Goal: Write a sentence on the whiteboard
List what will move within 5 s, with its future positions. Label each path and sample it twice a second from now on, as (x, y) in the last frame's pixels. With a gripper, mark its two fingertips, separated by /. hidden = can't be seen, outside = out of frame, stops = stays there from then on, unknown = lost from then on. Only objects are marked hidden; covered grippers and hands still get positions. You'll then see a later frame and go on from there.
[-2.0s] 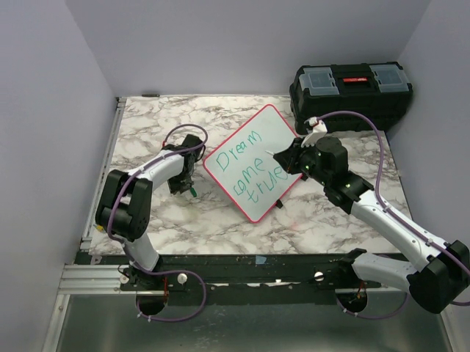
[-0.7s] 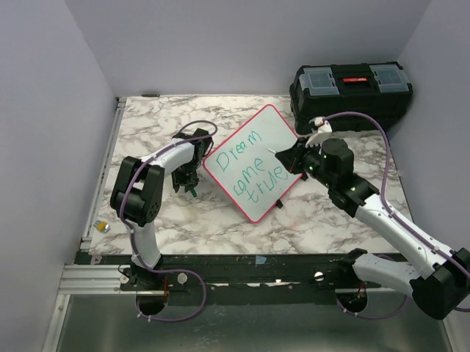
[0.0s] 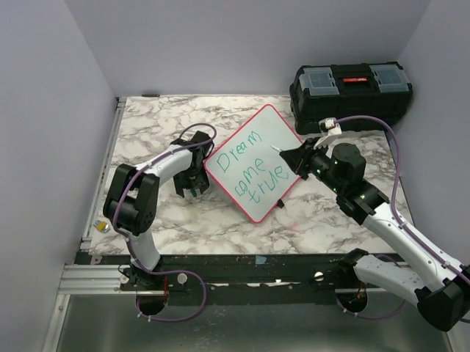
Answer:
white marker pen: (287, 155) (286, 156) (284, 158) (283, 158) (281, 157) (276, 155) (268, 154) (261, 151) (258, 152) stops
green marker cap: (193, 192) hidden hidden (206, 180) (204, 181) hidden hidden hidden (232, 153) stops
robot's left gripper: (185, 196)/(200, 193) (204, 187)/(216, 182) (197, 182)/(211, 180) (201, 179)/(209, 178) (205, 178)/(206, 178) (202, 169)/(203, 169) (192, 151)/(192, 151) (210, 140)/(211, 140) (227, 150)/(228, 151) (232, 154)/(233, 155) (233, 153)/(233, 154)
robot's right gripper: (282, 152)/(283, 152) (281, 152)/(282, 152) (277, 155)/(278, 155) (276, 156)/(277, 156) (275, 155)/(276, 155) (269, 152)/(270, 152) (261, 152)/(262, 151) (255, 149)/(255, 149) (253, 151)/(253, 151) stops

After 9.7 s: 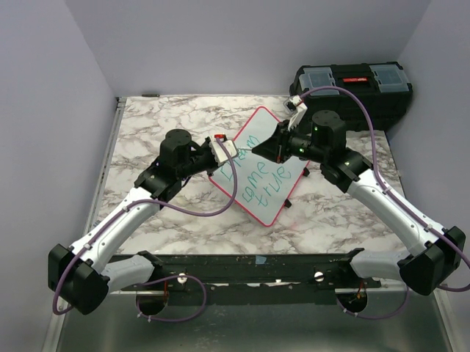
white marker pen: (258, 150) (258, 152) (257, 155) (255, 158) (257, 160) (258, 160) (262, 165) (290, 159) hidden hidden (321, 193)
green marker cap: (236, 150) (238, 152) (240, 154) hidden hidden hidden (247, 166) (277, 154) hidden hidden hidden
robot's left gripper: (234, 152)/(234, 152) (234, 151)/(234, 152) (236, 154)/(236, 155) (237, 159)/(237, 159) (239, 164)/(239, 164) (239, 167)/(239, 168) (249, 150)/(252, 171) (230, 137)/(244, 167) (193, 118)/(219, 134) (170, 129)/(197, 135) (156, 133)/(185, 134)
robot's right gripper: (253, 149)/(254, 149) (253, 151)/(254, 151) (252, 153)/(252, 153) (249, 158)/(250, 157) (248, 162)/(249, 162) (247, 165)/(247, 164) (249, 168)/(250, 168) (282, 155)/(283, 155) (324, 162)/(325, 162) (326, 180)/(328, 181) (322, 179)/(334, 187)

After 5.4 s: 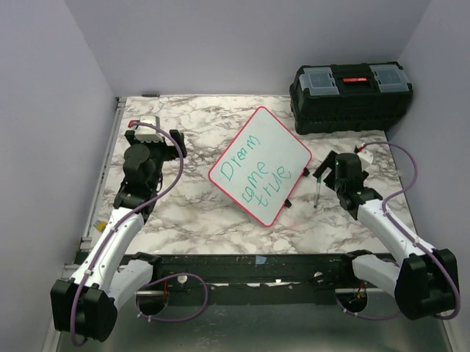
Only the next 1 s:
robot's right gripper: (320, 168)/(341, 181) (319, 141)/(340, 150) (318, 149)/(338, 153)

